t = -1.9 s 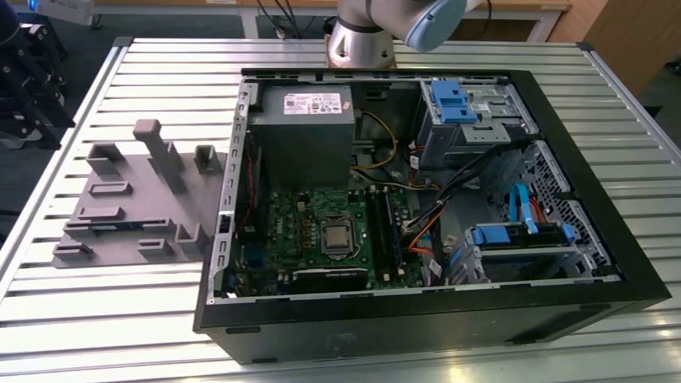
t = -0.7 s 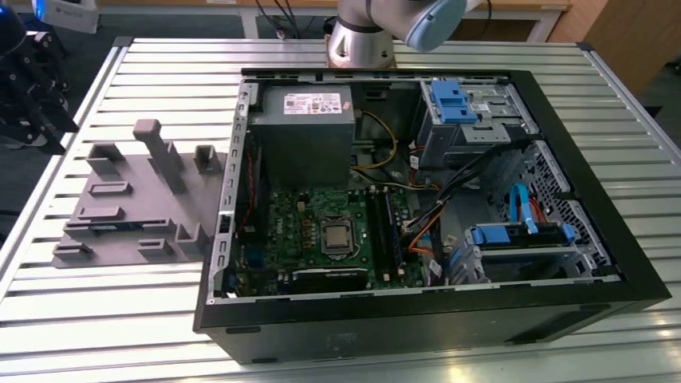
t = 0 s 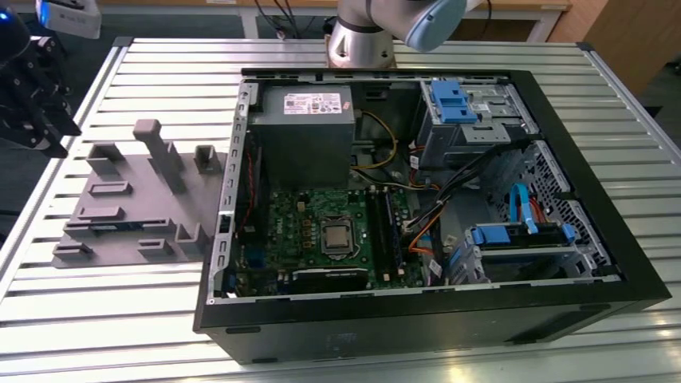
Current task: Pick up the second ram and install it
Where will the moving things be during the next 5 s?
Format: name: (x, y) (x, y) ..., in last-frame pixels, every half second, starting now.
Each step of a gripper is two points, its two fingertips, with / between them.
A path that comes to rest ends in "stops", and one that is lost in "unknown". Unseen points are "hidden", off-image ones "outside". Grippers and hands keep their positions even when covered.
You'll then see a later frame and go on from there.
gripper: (70, 137)/(58, 157) (72, 139)/(61, 160) (74, 143)/(63, 163) (76, 146)/(65, 166) (78, 148)/(67, 168) (81, 151)/(69, 171) (83, 156)/(72, 176) (85, 160)/(75, 180) stops

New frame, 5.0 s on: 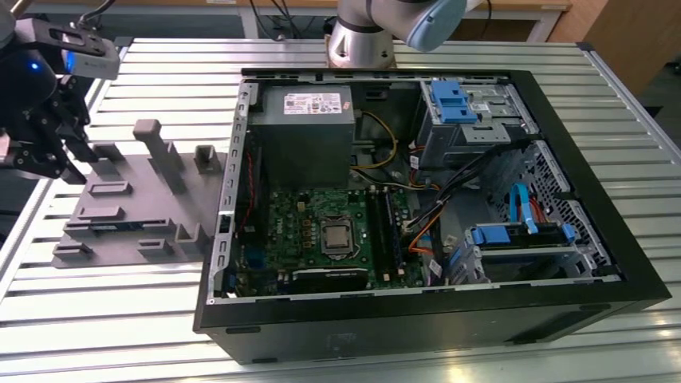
gripper: (88, 163)/(77, 184) (89, 166)/(79, 186) (91, 170)/(81, 190) (93, 173)/(85, 193) (96, 177)/(87, 197) (97, 180)/(89, 200) (98, 180)/(89, 200) (98, 180)/(89, 200) (99, 182)/(91, 202) (101, 187)/(93, 207) (103, 191)/(95, 211)

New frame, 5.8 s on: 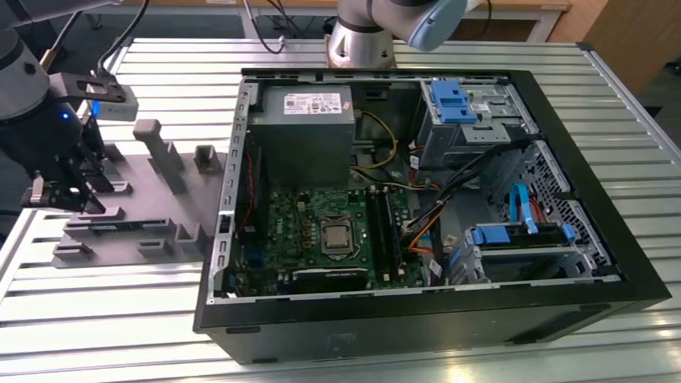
gripper: (105, 193)/(97, 213) (105, 193)/(97, 213) (105, 194)/(98, 214) (108, 198)/(100, 218) (110, 202)/(102, 221) (111, 204)/(104, 223) (112, 208)/(106, 223) (113, 211)/(107, 226) (114, 214)/(109, 229) stops

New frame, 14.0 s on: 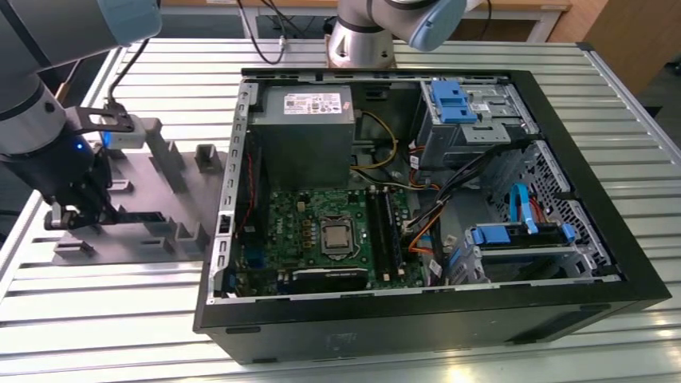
RAM stick: (113, 218) (111, 217) (109, 215) (109, 214) (107, 213) (107, 213) (107, 212) (105, 209) (102, 206) (99, 203) (96, 199)
gripper: (110, 220)/(109, 223) (108, 219)/(107, 221) (106, 217)/(105, 219) (105, 216)/(104, 218) (105, 215)/(104, 217) (105, 215)/(104, 217) (104, 214)/(103, 216) (102, 212)/(101, 214) (99, 209)/(98, 212) (96, 206)/(95, 208) (92, 202)/(92, 205)

